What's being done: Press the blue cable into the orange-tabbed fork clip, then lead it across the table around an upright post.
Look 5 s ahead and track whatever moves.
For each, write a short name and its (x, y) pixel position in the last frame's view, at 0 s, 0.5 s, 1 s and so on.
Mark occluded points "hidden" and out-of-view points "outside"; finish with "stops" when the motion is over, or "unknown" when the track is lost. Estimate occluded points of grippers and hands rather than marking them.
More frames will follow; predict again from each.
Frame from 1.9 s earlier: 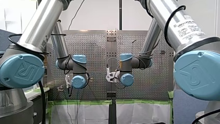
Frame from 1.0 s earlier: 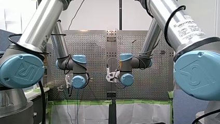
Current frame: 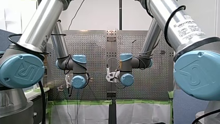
blue cable: (80, 90) (80, 90) (80, 90) (80, 90) (80, 90) (80, 90) (80, 90) (80, 91) (79, 94) (78, 94) (78, 90)
robot's left gripper: (86, 76) (86, 76) (86, 76) (86, 76) (86, 76) (86, 76) (86, 76) (86, 76) (84, 82) (84, 85) (87, 77)
robot's right gripper: (118, 73) (118, 73) (118, 73) (118, 73) (118, 73) (118, 73) (118, 73) (118, 73) (119, 78) (121, 78) (118, 62)

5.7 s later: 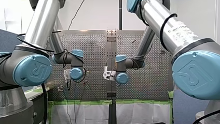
blue cable: (78, 86) (78, 90) (77, 93) stops
robot's left gripper: (83, 71) (81, 77) (78, 84) (80, 84) (80, 83) (79, 83) (78, 86) (79, 86) (79, 84) (79, 83) (77, 83)
robot's right gripper: (114, 73) (112, 81) (111, 85) (112, 83) (111, 88) (109, 87) (109, 88) (109, 88) (110, 87) (112, 85) (114, 85)

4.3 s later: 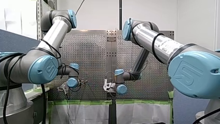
robot's left gripper: (79, 83) (79, 83) (77, 84) (78, 87) (78, 91) (78, 89) (82, 84) (83, 84) (83, 84) (81, 85) (80, 85)

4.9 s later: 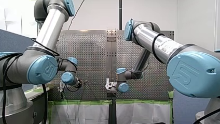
robot's left gripper: (80, 85) (81, 84) (86, 81) (93, 82) (93, 84) (93, 83) (93, 82) (93, 86) (93, 86) (93, 85) (93, 84)

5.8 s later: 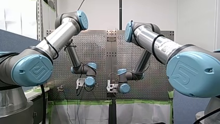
blue cable: (82, 93) (82, 92) (82, 90) (83, 87) (84, 85) (85, 84) (85, 82) (86, 81) (86, 80) stops
robot's left gripper: (92, 84) (92, 84) (95, 78) (97, 70) (98, 58) (99, 48) (101, 45) (103, 40) (106, 37) (108, 34) (112, 33)
robot's right gripper: (115, 87) (115, 88) (116, 82) (116, 72) (116, 60) (117, 48) (119, 36) (122, 32) (126, 32) (130, 31) (135, 31)

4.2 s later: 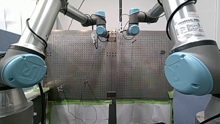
blue cable: (86, 80) (87, 80) (87, 79) (87, 79) (88, 79) (89, 78) (90, 78) (91, 78) (92, 77) stops
robot's left gripper: (107, 35) (110, 35) (113, 32) (117, 37) (120, 34) (123, 38) (124, 41) (125, 49) (125, 49) (125, 50) (123, 52)
robot's right gripper: (127, 31) (132, 31) (136, 31) (140, 31) (143, 31) (146, 31) (148, 33) (148, 43) (147, 53) (147, 59) (149, 67)

